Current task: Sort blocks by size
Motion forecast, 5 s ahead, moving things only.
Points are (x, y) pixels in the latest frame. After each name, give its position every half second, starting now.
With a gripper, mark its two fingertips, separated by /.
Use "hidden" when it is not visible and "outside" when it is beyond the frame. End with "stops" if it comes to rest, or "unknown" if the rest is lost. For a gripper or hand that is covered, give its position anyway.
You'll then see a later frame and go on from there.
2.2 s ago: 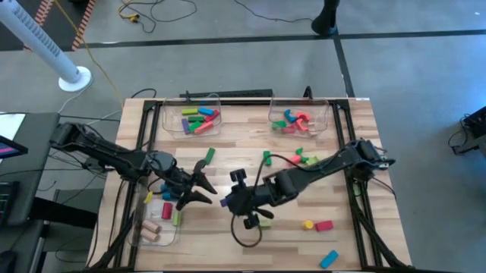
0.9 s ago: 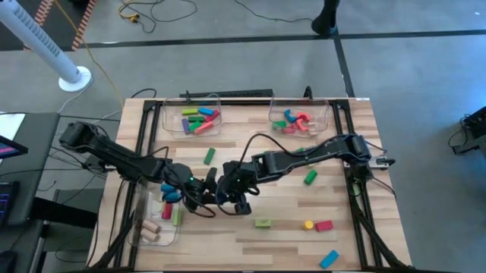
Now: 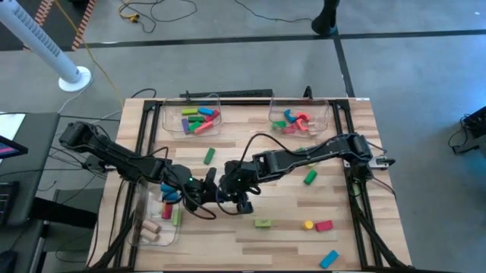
purple block: hidden (219, 178) (205, 133) (194, 113) hidden hidden hidden hidden hidden hidden hidden
robot's left gripper: (226, 199)/(225, 201) (219, 180)/(217, 183) (207, 131)/(208, 134) (197, 107)/(198, 110) (194, 108)/(195, 110) (195, 109)/(197, 112) (196, 102)/(200, 109) (218, 115)/(220, 123) (228, 145)/(226, 154) (229, 171)/(225, 181) (229, 175)/(224, 184)
robot's right gripper: (226, 203)/(224, 194) (242, 195)/(240, 182) (257, 211)/(255, 197) (267, 219)/(265, 205) (276, 223)/(274, 211) (276, 225)/(276, 213) (287, 221)/(288, 210) (301, 228)/(304, 216) (305, 232)/(309, 221) stops

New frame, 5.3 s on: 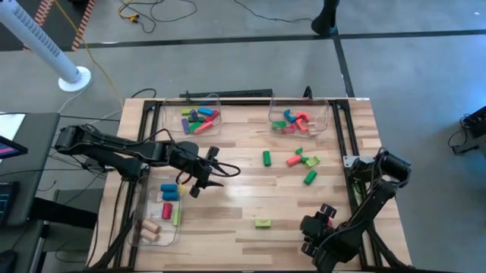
yellow cylinder block: hidden hidden hidden hidden (284, 215) (268, 209) (254, 202) (250, 199) (248, 196) stops
robot's left gripper: (228, 176)/(224, 185) (228, 176)/(224, 185) (229, 176)/(224, 185) (234, 185)/(228, 194) (245, 195)/(239, 203) (253, 194)/(247, 203) (252, 193)/(246, 201) (251, 195)/(244, 204) (252, 194)/(246, 202) (250, 196)/(246, 202) (248, 197)/(244, 203)
robot's right gripper: (305, 228)/(310, 217) (305, 227)/(309, 218) (304, 226)/(308, 218) (299, 225)/(302, 217) (284, 218)/(286, 209) (263, 209)/(264, 199) (255, 206)/(255, 196) (247, 200)/(247, 191) (246, 199)/(246, 189) (246, 199)/(245, 189) (249, 200)/(249, 186)

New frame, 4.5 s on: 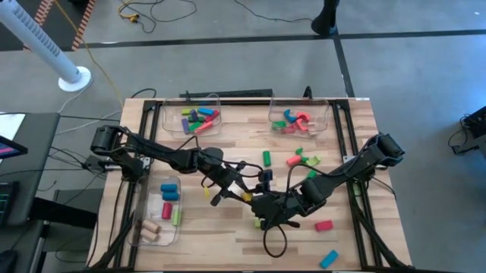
yellow cylinder block: (248, 196) (245, 196) (232, 190) (199, 188) hidden hidden hidden (163, 208) (162, 209) (162, 210) hidden
robot's left gripper: (250, 196)/(246, 202) (248, 197)/(244, 203) (234, 189)/(231, 194) (201, 183)/(198, 190) (171, 187)/(170, 193) (158, 192)/(158, 198) (158, 195)/(158, 202) (160, 195)/(160, 202) (161, 193)/(160, 204) (167, 189)/(165, 201) (189, 188)/(184, 201)
robot's right gripper: (246, 199)/(245, 189) (249, 200)/(249, 186) (256, 197)/(256, 183) (263, 193)/(263, 180) (264, 193)/(265, 179) (265, 193)/(265, 179) (265, 196)/(266, 182) (266, 207)/(266, 192) (268, 222)/(268, 207) (266, 230)/(266, 216) (264, 234)/(264, 220)

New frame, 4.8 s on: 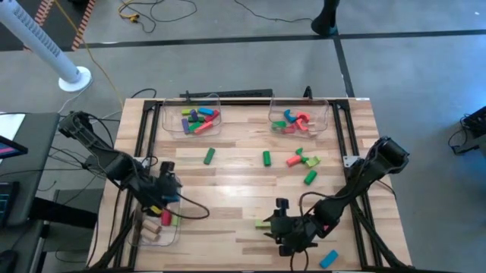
light green arch block: (263, 224) (263, 224) (263, 224) (261, 221) (257, 213) (254, 206) (251, 192) (251, 175) (249, 166) (247, 163) (246, 162)
robot's left gripper: (182, 187)/(179, 199) (196, 187)/(191, 199) (205, 190)/(200, 202) (214, 189)/(210, 200) (223, 192)/(219, 204) (234, 187)/(230, 198) (240, 176)/(235, 187) (243, 161)/(239, 173) (243, 161)/(240, 173) (245, 155)/(242, 168) (245, 156)/(244, 164)
robot's right gripper: (264, 234)/(264, 220) (266, 233)/(266, 220) (269, 230)/(270, 215) (266, 228)/(268, 214) (266, 224)/(267, 216) (257, 216)/(258, 207) (253, 196)/(255, 187) (254, 177)/(257, 167) (253, 169)/(255, 160) (249, 167)/(252, 158) (249, 167)/(251, 158)

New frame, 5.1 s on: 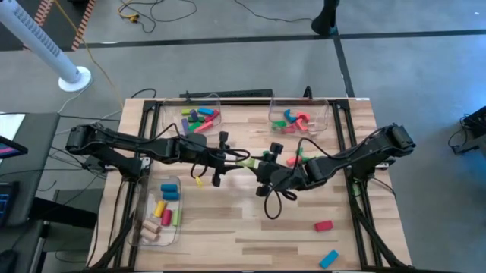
light green arch block: (245, 162) (246, 162) (247, 163) (248, 163) (265, 143) (282, 123) hidden hidden hidden hidden hidden
robot's left gripper: (245, 157)/(244, 164) (247, 156)/(246, 164) (248, 157)/(246, 164) (248, 156)/(246, 165) (238, 145)/(236, 160) (222, 168)/(218, 181) (218, 183)/(212, 196) (217, 185)/(211, 198) (217, 185)/(211, 198) (216, 178)/(212, 191) (215, 171)/(213, 184)
robot's right gripper: (248, 167)/(251, 158) (247, 169)/(250, 156) (247, 170)/(251, 159) (250, 169)/(253, 159) (260, 161)/(263, 152) (281, 132)/(286, 124) (294, 115)/(300, 110) (301, 120)/(307, 116) (300, 122)/(307, 117) (297, 119)/(305, 114) (292, 116)/(300, 110)

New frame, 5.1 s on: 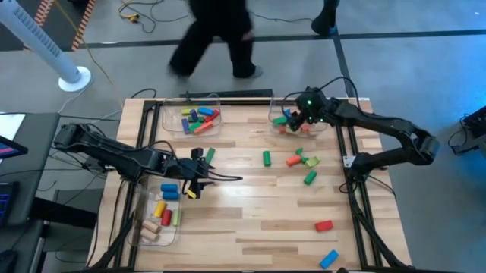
robot's left gripper: (215, 169)/(214, 181) (216, 164)/(216, 176) (217, 160)/(218, 172) (205, 145)/(210, 154) (209, 154)/(213, 162) (213, 159)/(214, 162) (224, 163)/(224, 167) (228, 166)/(228, 170) (227, 165)/(226, 170) (221, 154)/(221, 159) (206, 135)/(208, 140)
robot's right gripper: (290, 116)/(298, 109) (278, 124)/(285, 115) (272, 145)/(277, 135) (270, 157)/(274, 146) (269, 161)/(273, 149) (269, 163)/(272, 151) (269, 166)/(272, 153) (272, 167)/(275, 155) (278, 168)/(282, 154) (281, 169)/(285, 155) (279, 174)/(283, 160)

